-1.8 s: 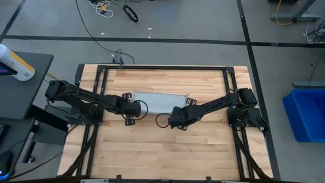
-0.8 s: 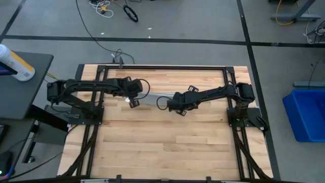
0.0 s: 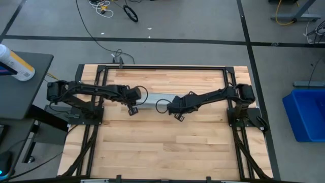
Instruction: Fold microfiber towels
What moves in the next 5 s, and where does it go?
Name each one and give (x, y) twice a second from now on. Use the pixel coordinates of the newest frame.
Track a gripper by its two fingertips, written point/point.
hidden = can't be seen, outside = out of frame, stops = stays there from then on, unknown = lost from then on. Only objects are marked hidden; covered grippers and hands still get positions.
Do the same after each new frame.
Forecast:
light gray microfiber towel: (159, 101) (160, 105) (161, 109) (159, 106) (158, 102) (157, 100) stops
robot's left gripper: (135, 103)/(135, 103) (136, 115)/(136, 115) (136, 117)/(136, 117) (135, 106)/(135, 106) (134, 97)/(135, 97) (136, 92)/(137, 92) (137, 87)/(137, 88) (138, 88)/(138, 88) (138, 84)/(140, 87) (138, 78)/(141, 83) (141, 81)/(144, 85)
robot's right gripper: (185, 106)/(185, 106) (187, 119)/(187, 119) (187, 121)/(187, 121) (186, 112)/(186, 112) (184, 109)/(184, 109) (184, 103)/(184, 103) (184, 104)/(184, 104) (184, 104)/(184, 104) (184, 107)/(187, 103) (183, 108)/(187, 104) (176, 116)/(181, 113)

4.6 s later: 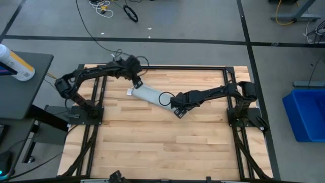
robot's left gripper: (137, 75)/(140, 80) (142, 83)/(145, 87) (141, 79)/(143, 83) (139, 76)/(142, 80) (143, 80)/(145, 84) (148, 84)/(150, 88) (140, 94)/(142, 97) (141, 93)/(141, 93) (142, 98)/(142, 98) stops
robot's right gripper: (183, 109)/(187, 104) (173, 116)/(178, 114) (171, 108)/(177, 108) (180, 108)/(187, 110) (182, 107)/(187, 109) (181, 104)/(186, 106) (179, 103)/(184, 105) (179, 105)/(184, 107) (178, 105)/(183, 107) (181, 110)/(186, 112) (181, 107)/(186, 109)

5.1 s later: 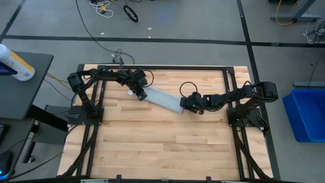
light gray microfiber towel: (158, 99) (158, 99) (158, 99) (158, 99) (157, 98) (155, 97) (152, 95) (149, 95) (148, 95) (147, 94) (145, 93)
robot's left gripper: (142, 98)/(142, 98) (142, 98)/(142, 98) (142, 98)/(142, 98) (142, 97)/(142, 97) (142, 98)/(142, 98) (142, 98)/(142, 98) (142, 98)/(142, 98) (143, 98)/(143, 98) (142, 93)/(142, 93) (145, 87)/(145, 87) (142, 76)/(142, 76)
robot's right gripper: (181, 106)/(186, 108) (180, 105)/(185, 107) (179, 104)/(184, 107) (181, 106)/(183, 107) (177, 105)/(177, 105) (172, 100)/(172, 100) (163, 97)/(163, 97) (149, 93)/(149, 93) (150, 94)/(150, 94) (150, 91)/(150, 91) (147, 86)/(147, 86)

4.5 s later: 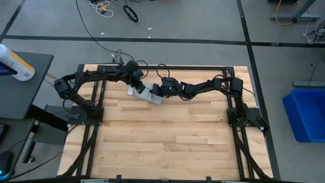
robot's left gripper: (145, 87)/(145, 87) (142, 76)/(142, 76) (139, 74)/(139, 74) (137, 74)/(137, 74) (136, 74)/(136, 74) (136, 75)/(136, 75) (136, 76)/(136, 76) (135, 77)/(135, 77) (132, 88)/(132, 88) (133, 93)/(133, 93) (134, 97)/(134, 97)
robot's right gripper: (150, 91)/(150, 91) (147, 86)/(147, 86) (136, 85)/(136, 85) (138, 86)/(138, 86) (141, 88)/(141, 88) (137, 85)/(141, 87) (137, 83)/(141, 84) (147, 86)/(153, 87) (152, 93)/(158, 93) (153, 94)/(158, 95) (152, 90)/(157, 91)

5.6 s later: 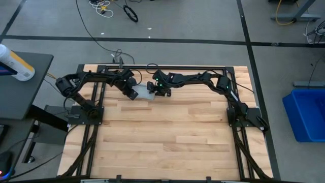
robot's left gripper: (135, 97)/(135, 97) (135, 97)/(135, 97) (135, 97)/(135, 97) (135, 97)/(135, 97) (139, 94)/(139, 94) (143, 93)/(143, 93) (146, 91)/(146, 91) (148, 91)/(148, 91) (144, 85)/(144, 85) (143, 87)/(143, 87) (133, 95)/(133, 95)
robot's right gripper: (149, 94)/(154, 95) (152, 96)/(152, 96) (151, 91)/(151, 92) (145, 86)/(145, 87) (149, 89)/(149, 89) (149, 89)/(149, 89) (146, 86)/(146, 86) (146, 85)/(147, 85) (149, 87)/(149, 87) stops

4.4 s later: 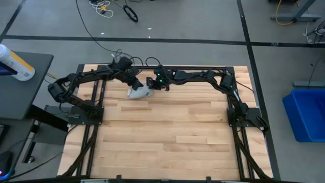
light gray microfiber towel: (141, 90) (141, 90) (141, 90) (141, 90) (142, 89) (143, 87) (144, 87) (144, 88) (147, 90) (152, 94) (154, 94)
robot's left gripper: (143, 86)/(143, 86) (135, 91)/(135, 91) (132, 96)/(134, 100) (134, 98)/(135, 103) (132, 94)/(134, 99) (133, 89)/(133, 89) (134, 77)/(134, 77) (136, 87)/(136, 87) (137, 86)/(138, 87) (135, 80)/(137, 81) (134, 84)/(135, 85)
robot's right gripper: (149, 88)/(150, 88) (149, 88)/(150, 88) (149, 88)/(150, 88) (150, 89)/(150, 89) (149, 89)/(150, 89) (149, 89)/(150, 89) (149, 89)/(150, 89) (149, 89)/(150, 89) (156, 94)/(156, 94) (162, 92)/(163, 91) (160, 88)/(165, 87)

